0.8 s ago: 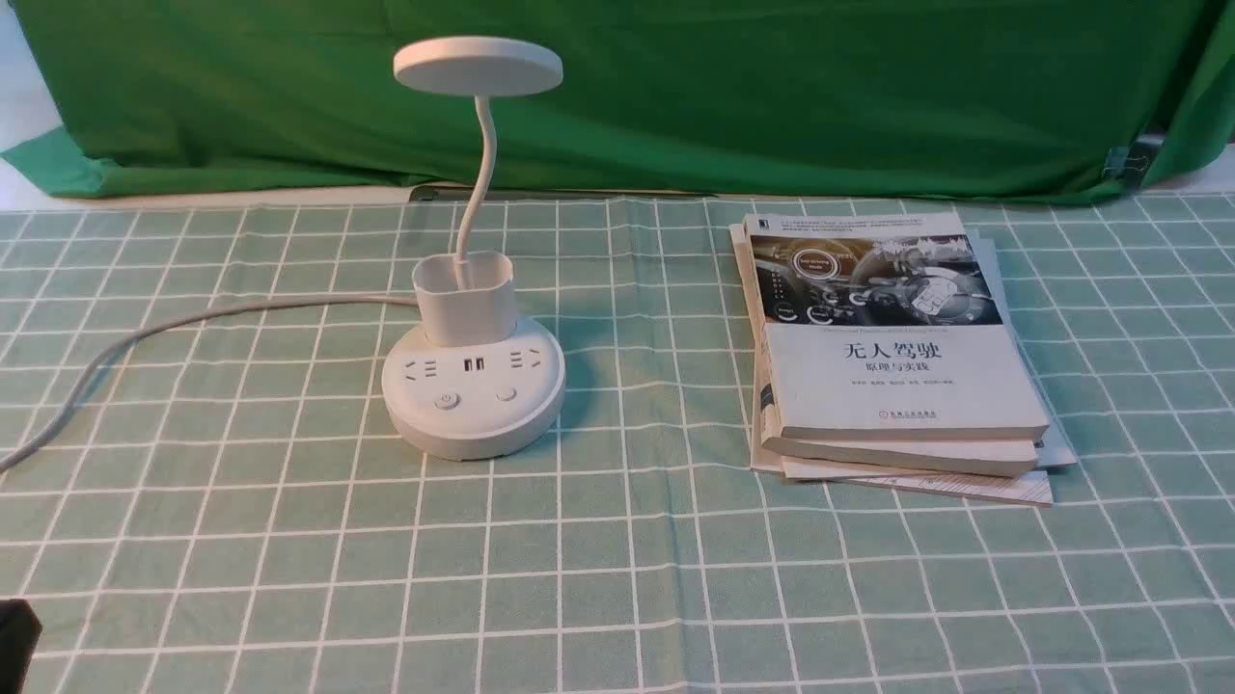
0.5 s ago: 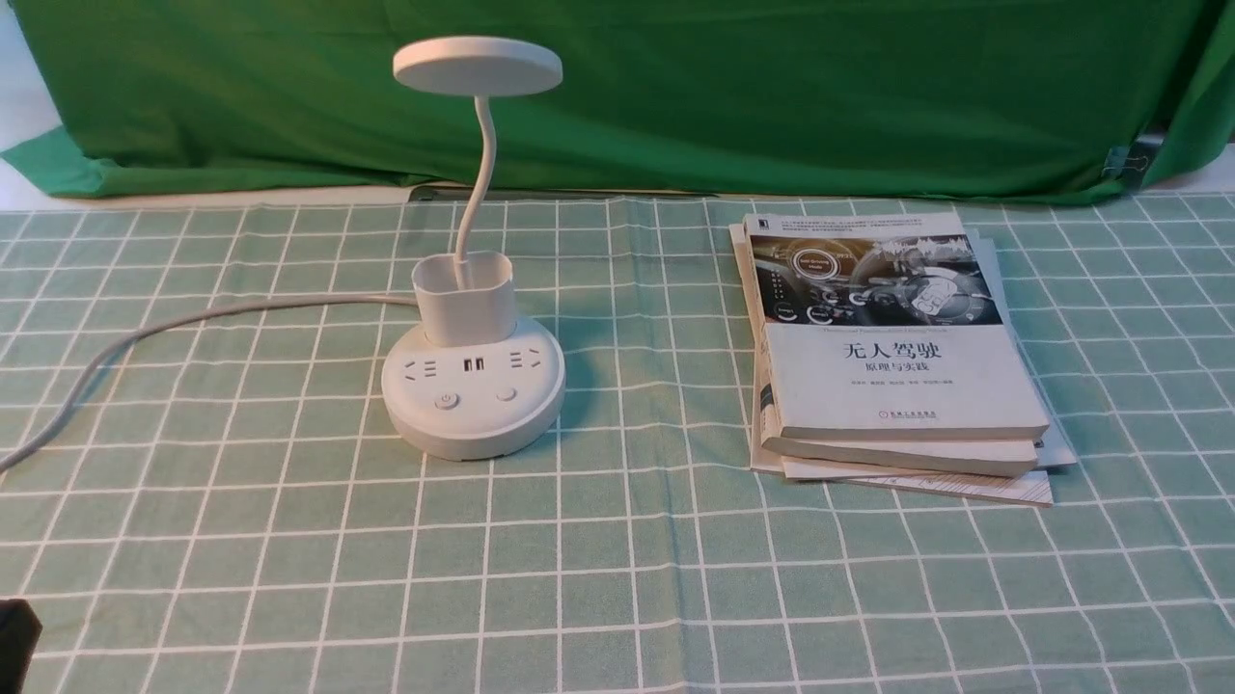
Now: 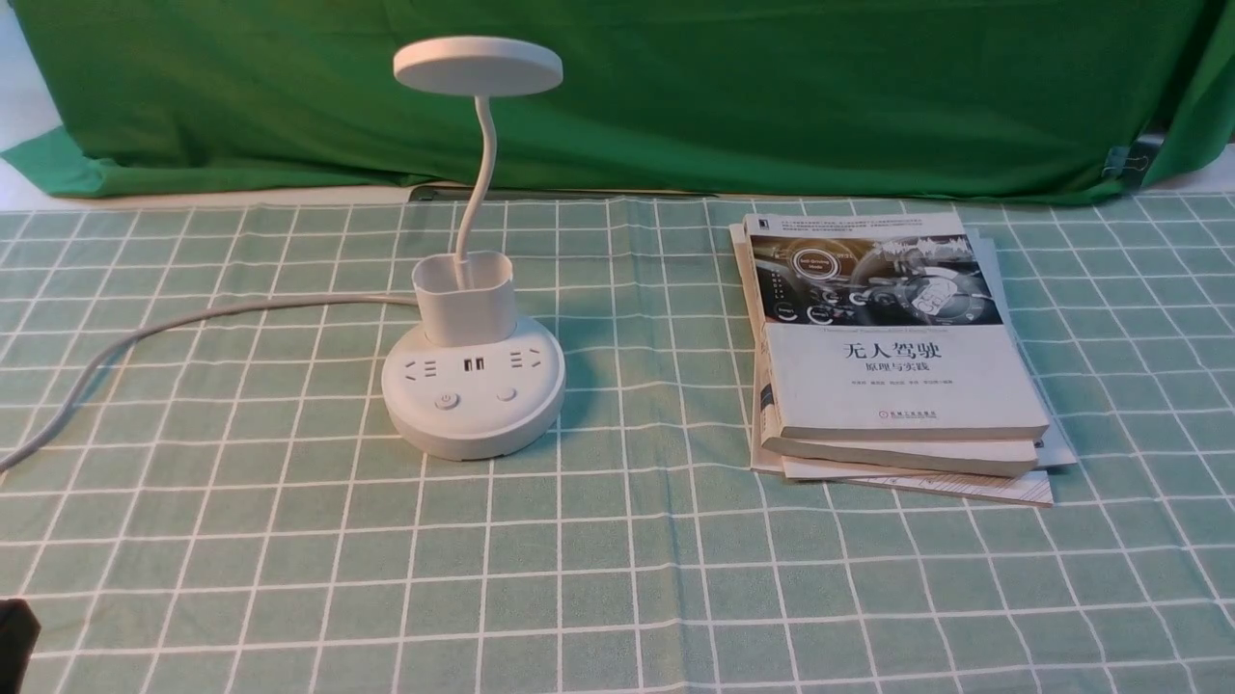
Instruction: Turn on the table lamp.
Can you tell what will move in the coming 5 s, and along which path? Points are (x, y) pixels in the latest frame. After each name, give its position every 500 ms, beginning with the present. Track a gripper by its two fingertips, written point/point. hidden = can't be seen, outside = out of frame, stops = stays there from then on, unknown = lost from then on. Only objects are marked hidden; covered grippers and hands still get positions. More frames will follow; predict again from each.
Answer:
robot's left gripper: (31, 605)/(37, 605) outside outside (232, 355)/(236, 354) (510, 391)/(510, 391) (541, 397)/(541, 397) (539, 414)/(540, 414) (541, 396)/(542, 396) (546, 399)/(546, 399) (543, 377)/(544, 377) (496, 497)/(496, 497)

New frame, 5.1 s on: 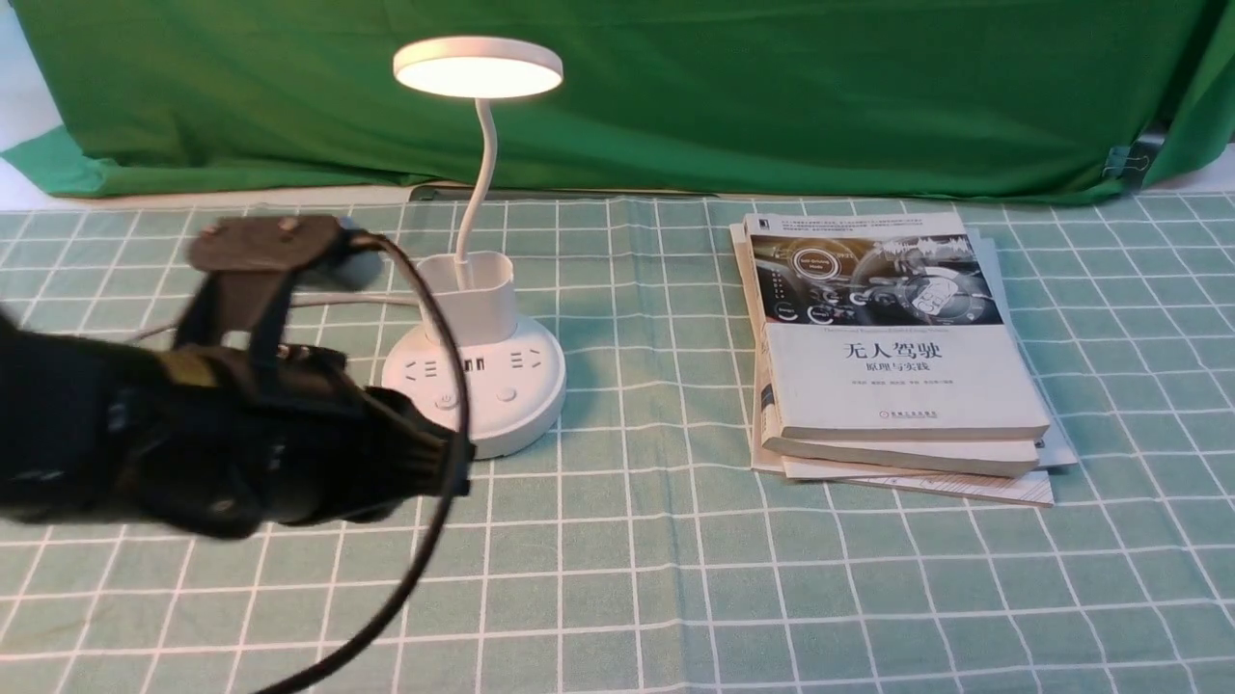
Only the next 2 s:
robot's left gripper: (471, 468)/(472, 468) (202, 284)/(203, 285) outside outside (44, 616)/(44, 616)

